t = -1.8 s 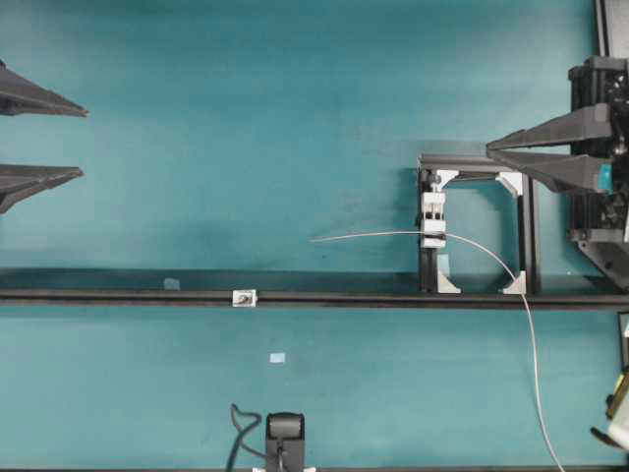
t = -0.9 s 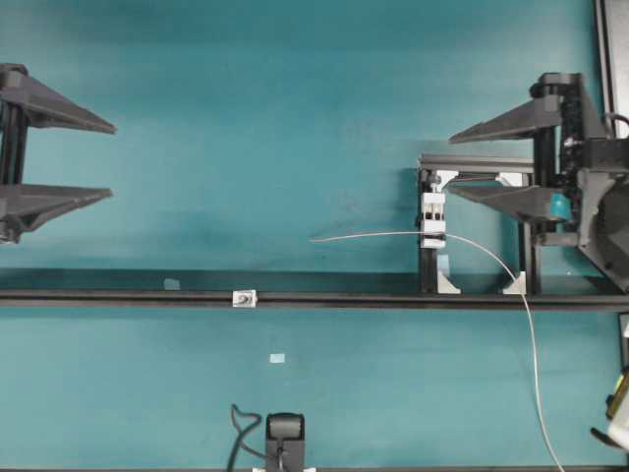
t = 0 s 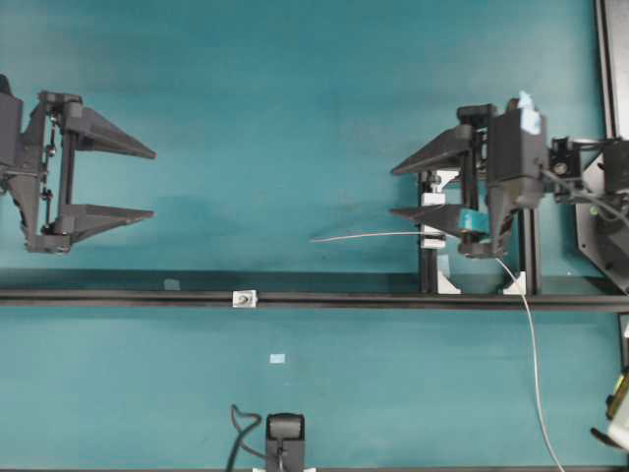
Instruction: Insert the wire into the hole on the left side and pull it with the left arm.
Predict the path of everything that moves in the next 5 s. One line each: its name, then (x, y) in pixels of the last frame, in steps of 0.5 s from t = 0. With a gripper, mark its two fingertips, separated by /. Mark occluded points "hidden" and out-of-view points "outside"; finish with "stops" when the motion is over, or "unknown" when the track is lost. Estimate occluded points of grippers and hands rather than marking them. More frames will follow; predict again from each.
thin white wire: (507, 269) (507, 269) (507, 269) (507, 269) (507, 269) (507, 269) (506, 268) (504, 267) (509, 271) (519, 279) (527, 280)
robot's left gripper: (172, 162)/(168, 229) (181, 171)/(177, 234) (192, 174)/(189, 237) (193, 175)/(191, 237) (193, 175)/(191, 237) (194, 175)/(191, 237) (193, 175)/(191, 237) (194, 175)/(191, 237) (195, 174)/(193, 237) (207, 168)/(205, 233) (214, 181)/(209, 246)
robot's right gripper: (407, 228)/(410, 180) (385, 251)/(387, 205) (371, 261)/(374, 217) (364, 265)/(367, 223) (360, 267)/(363, 225) (360, 256)/(362, 235) (359, 247)/(359, 246) (364, 242)/(365, 241) (397, 229)/(397, 228) (460, 216)/(459, 214) (482, 214)/(482, 213)

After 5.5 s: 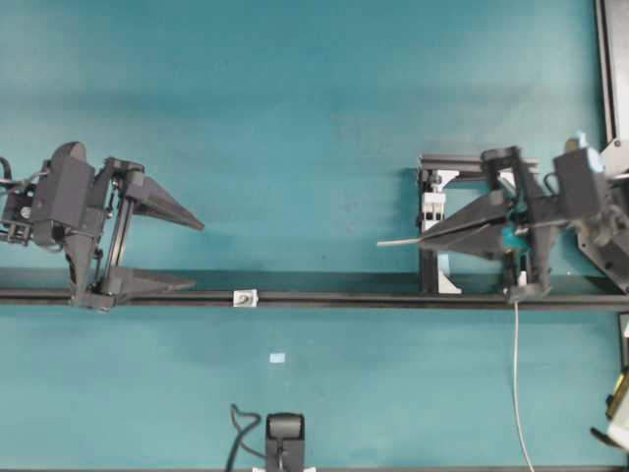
thin white wire: (514, 291) (482, 313) (463, 326) (453, 330) (448, 333) (441, 338) (428, 341) (423, 343) (415, 344) (406, 345) (399, 345)
robot's left gripper: (218, 230)/(205, 294) (225, 244)/(212, 306) (227, 251)/(214, 310) (226, 260)/(212, 319) (232, 263)/(219, 320) stops
robot's right gripper: (441, 253)/(441, 252) (389, 303)/(389, 301) (364, 317)/(364, 315) (350, 323)/(350, 321) (351, 320)/(351, 318) (344, 318)/(345, 316) (337, 312)/(338, 311) (333, 311)/(333, 310) (329, 311)/(329, 310) (319, 312)/(319, 310) (311, 310)/(311, 309)

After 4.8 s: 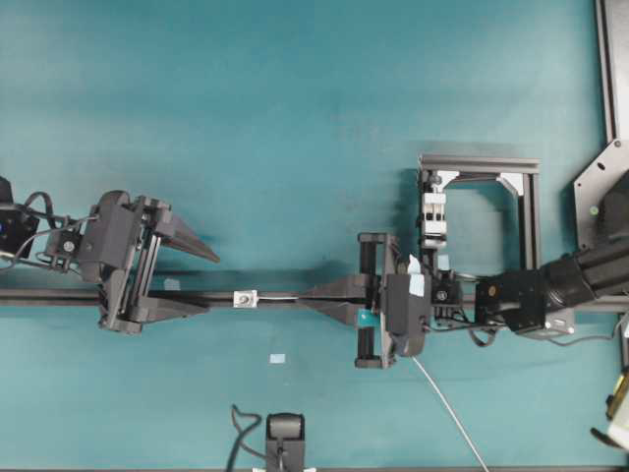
thin white wire: (402, 345) (394, 346) (386, 347) (380, 346) (378, 343) stops
robot's left gripper: (234, 263)/(221, 321) (234, 264)/(221, 321) (234, 264)/(221, 321) (234, 264)/(220, 321) (233, 263)/(220, 321) (233, 263)/(220, 321) (234, 264)/(220, 321) (239, 266)/(226, 323) (240, 272)/(225, 329) (241, 273)/(227, 330) (239, 293)/(235, 312)
robot's right gripper: (315, 311)/(315, 309) (305, 309)/(305, 308) (295, 308)/(295, 307) (284, 307)/(284, 306) (278, 307)/(278, 305) (274, 309)/(274, 308) stops

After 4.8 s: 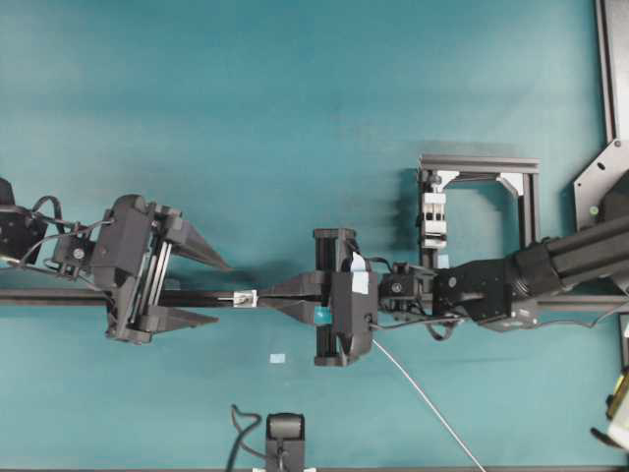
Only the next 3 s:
thin white wire: (375, 341) (375, 341) (375, 342) (375, 342) (357, 345) (339, 347) (337, 345)
robot's left gripper: (242, 280)/(231, 327) (237, 303)/(237, 303) (237, 303)/(237, 303) (238, 304)/(238, 304) (214, 296)/(214, 296) (163, 284)/(163, 284) (120, 275)/(120, 275)
robot's right gripper: (273, 309)/(273, 308) (273, 309)/(273, 308) (273, 309)/(273, 307) (269, 334)/(274, 276) (283, 334)/(286, 275) stops

